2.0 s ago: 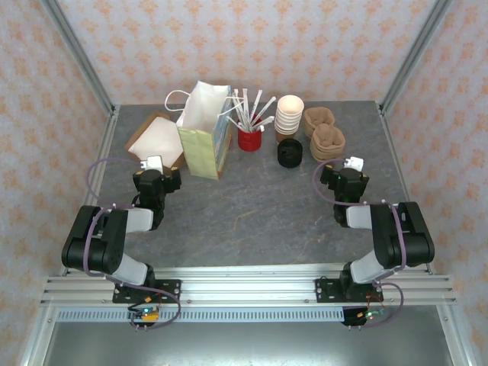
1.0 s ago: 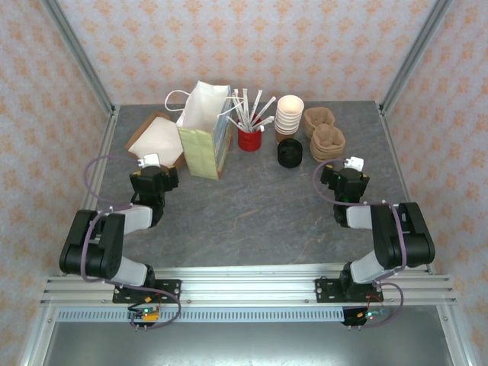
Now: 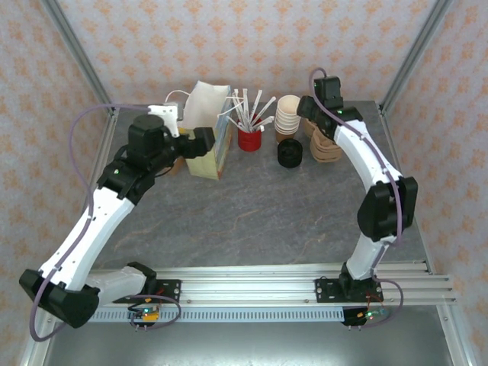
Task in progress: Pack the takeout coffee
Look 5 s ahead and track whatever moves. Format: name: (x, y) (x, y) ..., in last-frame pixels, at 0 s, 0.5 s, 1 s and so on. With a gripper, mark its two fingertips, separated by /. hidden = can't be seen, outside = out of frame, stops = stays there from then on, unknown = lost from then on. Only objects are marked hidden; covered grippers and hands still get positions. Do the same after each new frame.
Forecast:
white paper cup: (288, 111) (288, 111) (288, 111) (289, 107) (290, 97) (295, 101) (262, 177) (253, 203) stops
robot's left gripper: (184, 130)/(210, 130) (208, 129)/(235, 133) (208, 130)/(235, 134) (208, 130)/(235, 135) (209, 131)/(236, 135) (208, 131)/(235, 136) (192, 140)/(220, 145) (191, 142)/(220, 146) (201, 146)/(227, 154) (213, 161)/(235, 169) (213, 161)/(236, 168)
robot's right gripper: (305, 106)/(321, 111) (300, 103)/(308, 105) (301, 104)/(304, 105) (303, 101)/(304, 102) (303, 93)/(304, 94) (317, 81)/(318, 81) (272, 172)/(273, 172) (262, 191)/(263, 191) (260, 194)/(273, 190) (301, 149)/(316, 152) (299, 145)/(308, 146)

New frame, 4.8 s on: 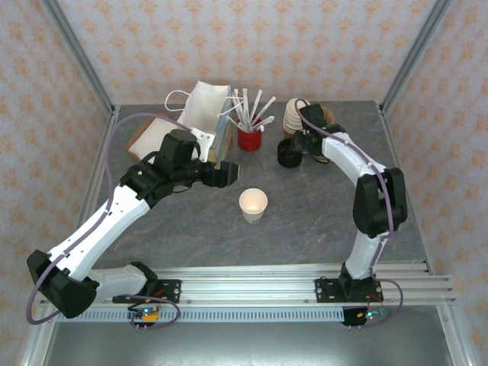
black plastic lid: (290, 150) (290, 150) (290, 150) (291, 143) (279, 121) (265, 106) (257, 100) (254, 102) (254, 103) (253, 107) (276, 136)
robot's left gripper: (213, 162)/(237, 169) (212, 161)/(236, 168) (211, 161)/(235, 168) (211, 161)/(235, 168) (217, 148)/(239, 148) (232, 115)/(239, 100) (242, 109)/(246, 92) (247, 107)/(250, 92) (248, 106)/(251, 92) (247, 108)/(250, 97) (229, 131)/(244, 128)
robot's right gripper: (298, 145)/(311, 147) (299, 147)/(306, 148) (301, 149)/(304, 149) (302, 145)/(305, 145) (293, 126)/(295, 127) (270, 111)/(270, 112) (257, 109)/(257, 110) (254, 110)/(254, 112) (253, 110)/(253, 112) (253, 110)/(254, 115) (291, 120)/(299, 127)

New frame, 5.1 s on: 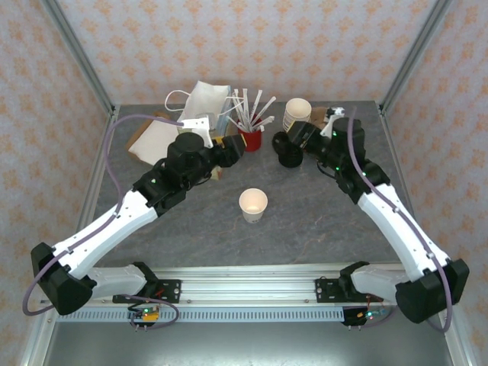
black plastic lid: (281, 143) (287, 152) (286, 145) (284, 143) (282, 143) (279, 145) (276, 146) (273, 146) (273, 146) (271, 149) (271, 150)
robot's left gripper: (225, 138)/(242, 136) (221, 150)/(241, 151) stops
robot's right gripper: (291, 127)/(301, 134) (290, 153)/(304, 155) (286, 145)/(305, 146) (284, 144)/(304, 143) (283, 145)/(303, 144) (283, 146)/(302, 144) (282, 145)/(302, 143) (296, 146)/(308, 146) (298, 151)/(306, 151) (301, 151)/(304, 151) (305, 144)/(307, 144)

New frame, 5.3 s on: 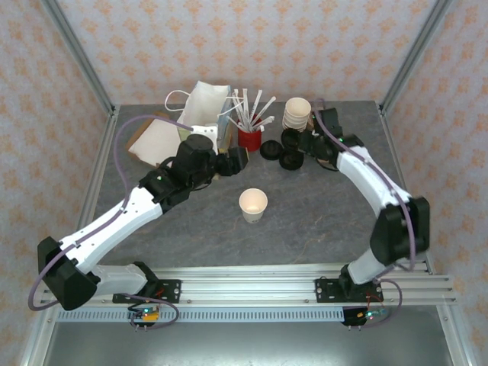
black plastic lid: (292, 139) (272, 112) (267, 103) (267, 104) (266, 109) (261, 130) (256, 151) (254, 176) (253, 198) (254, 200) (255, 202)
robot's left gripper: (224, 151)/(244, 151) (234, 117)/(244, 105) (254, 109)/(262, 93) (260, 106)/(267, 93) (262, 106)/(269, 95) (262, 107)/(268, 96) (246, 139)/(262, 137) (235, 180)/(252, 188) (244, 188)/(260, 197) (246, 190)/(262, 200) (247, 192)/(262, 202)
robot's right gripper: (304, 144)/(305, 144) (277, 120)/(277, 121) (268, 111)/(268, 111) (265, 113)/(265, 113) (265, 113)/(265, 113) (266, 113)/(266, 114) (307, 121)/(316, 129) (314, 140)/(329, 145) (302, 152)/(321, 156) stops

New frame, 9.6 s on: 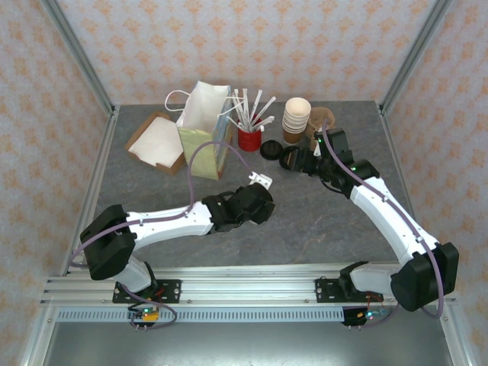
white paper cup: (253, 205) (253, 206) (252, 208) (250, 210) (246, 213) stops
black plastic lid: (258, 203) (256, 203) (254, 204) (251, 205) (247, 208) stops
robot's left gripper: (251, 198)/(267, 206) (248, 199)/(264, 208) (248, 199)/(264, 207) (245, 199)/(261, 207) (242, 199)/(260, 209) (236, 201)/(257, 211) (233, 198)/(256, 209) (189, 174)/(214, 174) (174, 175)/(199, 173) stops
robot's right gripper: (294, 159)/(313, 163) (293, 160)/(312, 164) (293, 160)/(311, 164) (292, 160)/(311, 164) (292, 159)/(311, 163) (292, 159)/(311, 163) (287, 164)/(307, 166) (252, 197)/(271, 184) (240, 214)/(256, 194) (239, 218)/(254, 197) (241, 216)/(251, 200)

